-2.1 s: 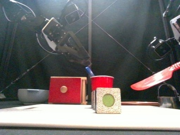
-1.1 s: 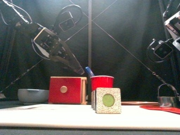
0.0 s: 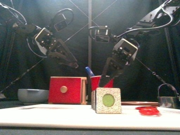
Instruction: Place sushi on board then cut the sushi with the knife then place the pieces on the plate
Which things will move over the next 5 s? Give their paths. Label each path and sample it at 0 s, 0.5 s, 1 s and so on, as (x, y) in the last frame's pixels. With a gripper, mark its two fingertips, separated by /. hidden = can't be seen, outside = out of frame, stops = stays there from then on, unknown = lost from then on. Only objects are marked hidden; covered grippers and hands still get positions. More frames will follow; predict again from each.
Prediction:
sushi piece with red centre: hidden hidden hidden hidden hidden (133, 88) (128, 96) (126, 99) stops
robot's left gripper: (72, 66)/(68, 62) (71, 67)/(67, 63) (69, 69)/(65, 65) (68, 70)/(65, 66) (68, 70)/(65, 67) (68, 71)/(65, 67) (68, 70)/(65, 67) (68, 70)/(65, 67) (69, 70)/(66, 66) stops
robot's right gripper: (98, 81)/(97, 83) (97, 82)/(96, 85) (96, 85)/(96, 88) (98, 91)/(97, 93) (107, 87)/(107, 88) (130, 85)/(131, 86) (122, 96)/(125, 95) (121, 89)/(125, 89) (122, 67)/(122, 72) (99, 75)/(100, 83) (92, 81)/(94, 87)

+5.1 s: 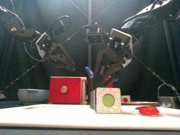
sushi piece with green centre: (99, 100) (98, 100) (98, 100) (98, 100) hidden (139, 80) (134, 88) (131, 99) stops
robot's left gripper: (69, 70)/(67, 66) (68, 70)/(66, 66) (68, 71)/(65, 67) (68, 71)/(65, 67) (67, 72)/(65, 68) (67, 72)/(64, 69) (66, 73)/(64, 70) (65, 74)/(63, 71) (65, 74)/(63, 71) (66, 73)/(64, 70) (66, 73)/(64, 70)
robot's right gripper: (92, 81)/(94, 87) (94, 78)/(97, 84) (94, 78)/(96, 84) (95, 89)/(98, 93) (107, 89)/(108, 90) (135, 79)/(138, 80) (130, 92)/(134, 93) (125, 97)/(130, 98) (127, 79)/(131, 80) (114, 65)/(109, 73) (101, 74)/(97, 81)

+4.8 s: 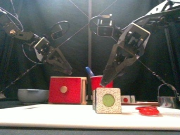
sushi piece with red centre: (103, 100) (103, 100) (104, 100) (136, 79) (140, 89) (140, 95) (139, 99) stops
sushi piece with green centre: (108, 101) (108, 101) (108, 101) (108, 101) (108, 101) (108, 101) (108, 101) (108, 101) (108, 101) (108, 101) (110, 96)
robot's right gripper: (102, 74)/(98, 81) (102, 82)/(98, 88) (106, 84)/(104, 87) (134, 77)/(135, 78) (136, 88)/(140, 89) (134, 94)/(137, 95) (133, 94)/(137, 94) (124, 54)/(123, 62) (121, 58)/(114, 75) (114, 72)/(105, 84) (111, 85)/(102, 92)

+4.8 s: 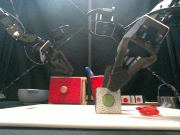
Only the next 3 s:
sushi piece with green centre: (108, 101) (113, 88) (125, 81) (139, 84) (145, 94) (145, 99) (146, 99)
robot's left gripper: (66, 74)/(66, 71) (66, 75)/(65, 72) (65, 76)/(64, 73) (69, 70)/(68, 66) stops
robot's right gripper: (111, 83)/(100, 91) (111, 85)/(105, 90) (129, 77)/(129, 78) (136, 84)/(139, 84) (141, 97)/(146, 96) (140, 99)/(145, 98) (138, 90)/(144, 89)

